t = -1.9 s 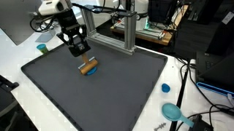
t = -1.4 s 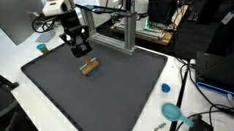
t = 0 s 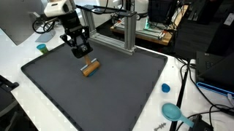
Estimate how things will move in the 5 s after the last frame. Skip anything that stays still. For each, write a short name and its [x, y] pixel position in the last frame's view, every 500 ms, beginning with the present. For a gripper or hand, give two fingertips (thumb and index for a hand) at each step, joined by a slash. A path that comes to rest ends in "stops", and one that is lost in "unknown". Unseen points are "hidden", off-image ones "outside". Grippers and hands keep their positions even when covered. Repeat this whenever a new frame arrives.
wooden roller with black mount: [86, 60] [87, 60] [88, 61] [93, 63] [89, 58] [89, 58] [90, 60] [91, 62] [92, 64] stops
gripper: [80, 52]/[87, 48] [81, 52]/[88, 48] [83, 53]/[89, 49] [87, 55]/[93, 51] [84, 49]/[91, 45] [83, 39]/[90, 35] [91, 49]/[97, 45] [87, 54]/[94, 50] [89, 56]/[96, 52] stops

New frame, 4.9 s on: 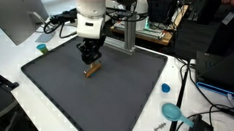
wooden roller with black mount: [92, 64] [92, 64] [92, 64] [91, 64] [91, 64] [90, 64] [89, 63] [84, 57] [80, 46] [89, 28] [108, 13]
human hand: outside outside [224, 5]/[217, 8] [222, 5]/[214, 9] [220, 6]/[212, 10] [220, 7]/[211, 11] [218, 7]/[210, 11] outside outside outside outside
gripper: [89, 57]/[96, 53] [90, 59]/[97, 54] [90, 59]/[97, 55] [90, 59]/[96, 55] [89, 59]/[96, 55] [88, 59]/[95, 55] [87, 59]/[95, 55] [81, 55]/[88, 52] [70, 45]/[78, 42] [77, 17]/[86, 13] outside

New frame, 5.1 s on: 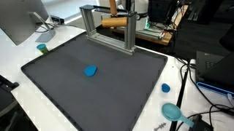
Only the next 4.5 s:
wooden roller with black mount: [114, 9] [120, 8] [114, 18] [109, 22] [108, 19] [109, 17] [112, 15] [115, 13] [117, 14] [117, 19]
gripper: outside outside [108, 3]/[115, 5] [101, 12]/[108, 12] [101, 3]/[108, 3] [102, 4]/[109, 4] [106, 3]/[112, 3] outside outside outside

